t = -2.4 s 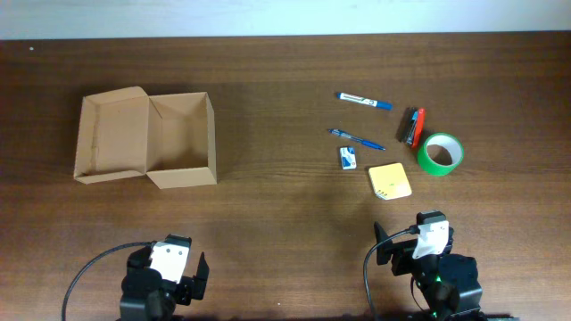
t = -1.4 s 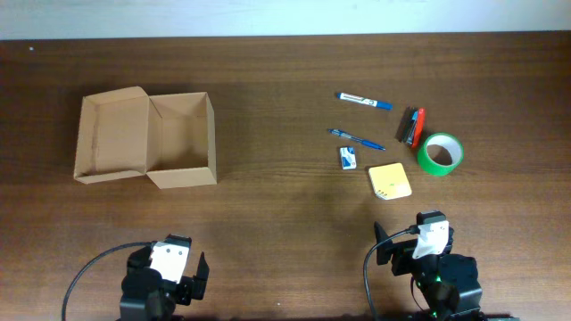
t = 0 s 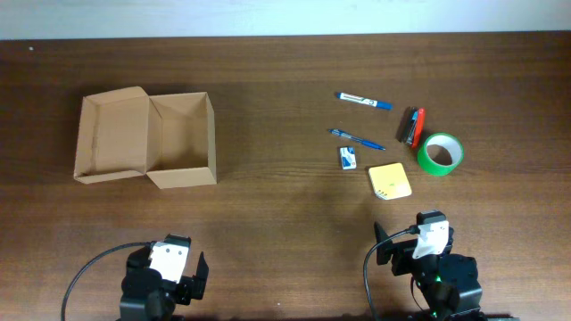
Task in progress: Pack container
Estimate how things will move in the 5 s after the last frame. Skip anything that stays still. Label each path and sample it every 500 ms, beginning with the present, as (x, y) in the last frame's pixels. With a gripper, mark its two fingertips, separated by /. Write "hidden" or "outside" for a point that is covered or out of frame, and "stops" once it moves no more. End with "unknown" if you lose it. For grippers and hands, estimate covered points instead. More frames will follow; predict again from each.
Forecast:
open cardboard box: (147, 138) (147, 138) (147, 138) (147, 138) (147, 138) (147, 138) (147, 138) (147, 137) (148, 129) (217, 107) (279, 119)
robot's left gripper: (155, 247)/(202, 256) (161, 231)/(208, 242) (172, 213)/(218, 218) (179, 171)/(224, 173) (191, 131)/(232, 133) (199, 133)/(233, 136) (209, 136)/(221, 137) (204, 135)/(215, 136) (211, 140)/(211, 140) (267, 142)/(267, 142) (290, 180)/(290, 180)

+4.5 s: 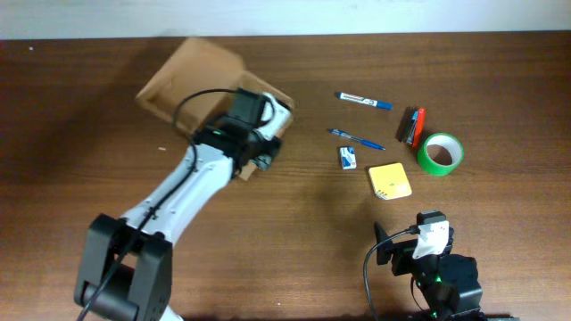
open cardboard box: (217, 107) (279, 119) (297, 128) (286, 131) (281, 132) stops
robot's left gripper: (267, 142)/(267, 142) (290, 180)/(290, 180) (295, 185)/(295, 185) (285, 188)/(285, 188) (280, 167)/(284, 207) (271, 140)/(288, 185) (209, 151)/(255, 159) (218, 166)/(260, 166) (238, 164)/(241, 164) (231, 163)/(241, 163) (209, 156)/(253, 156)

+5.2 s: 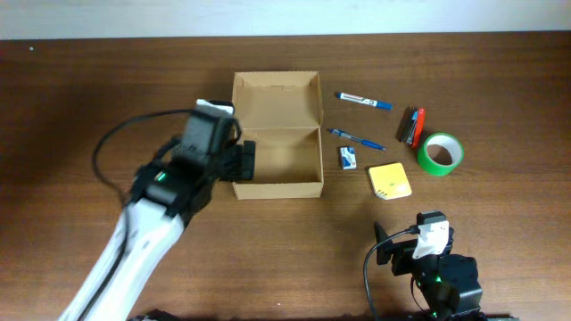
robot's left gripper: (196, 146)/(245, 151) (171, 198)/(223, 217) (169, 208)/(220, 228) stops
robot's right gripper: (377, 224)/(419, 215) (377, 224)/(419, 215) (377, 224)/(419, 215) (377, 224)/(419, 215) (377, 224)/(418, 215) (372, 222)/(406, 222) (370, 214)/(401, 220) (364, 177)/(402, 186) (381, 129)/(421, 141) (437, 137)/(474, 158) (443, 143)/(482, 161)

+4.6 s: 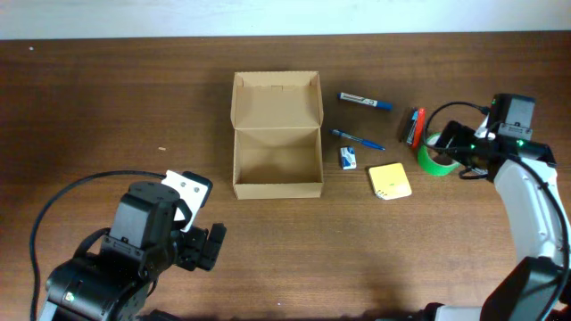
green tape roll: (440, 154) (440, 154) (440, 154) (440, 154) (439, 155) (439, 155) (432, 140) (419, 114) (407, 88) (358, 108) (300, 139)
robot's right gripper: (441, 141)/(479, 162) (443, 142)/(483, 160) (445, 148)/(485, 165) (447, 154)/(477, 166) (448, 152)/(476, 164) (447, 155)/(473, 166) (455, 161)/(462, 164) (459, 159)/(459, 159) (439, 87)/(439, 87) (327, 105)/(328, 105) (281, 143)/(282, 143)

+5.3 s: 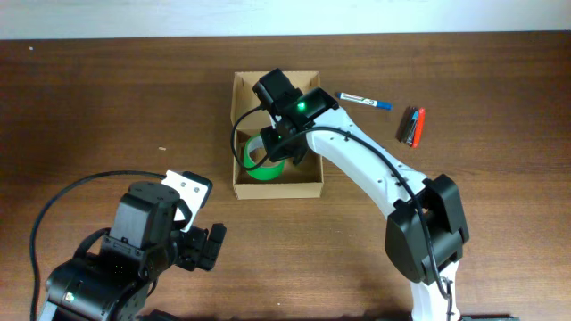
robot's right gripper: (281, 148)/(281, 148) (275, 151)/(275, 151) (269, 154)/(280, 150) (269, 155)/(282, 150) (324, 102)/(340, 100) (388, 120)/(397, 119) (387, 165)/(403, 163) (372, 173)/(413, 164) (370, 182)/(409, 172) (379, 181)/(415, 176) (374, 185)/(409, 177)

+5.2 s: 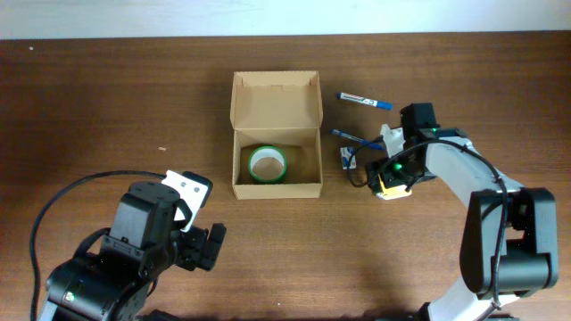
yellow sticky note pad: (390, 181) (390, 181) (393, 181) (393, 181) (393, 163) (361, 138) (310, 149) (300, 163) stops
robot's right gripper: (370, 184)/(405, 175) (371, 183)/(407, 175) (374, 184)/(406, 177) (374, 183)/(405, 178) (376, 160)/(406, 156) (337, 123)/(369, 113) (278, 151)/(310, 139) (280, 164)/(312, 157) (281, 154)/(313, 150) (278, 153)/(316, 147) (295, 152)/(302, 151)

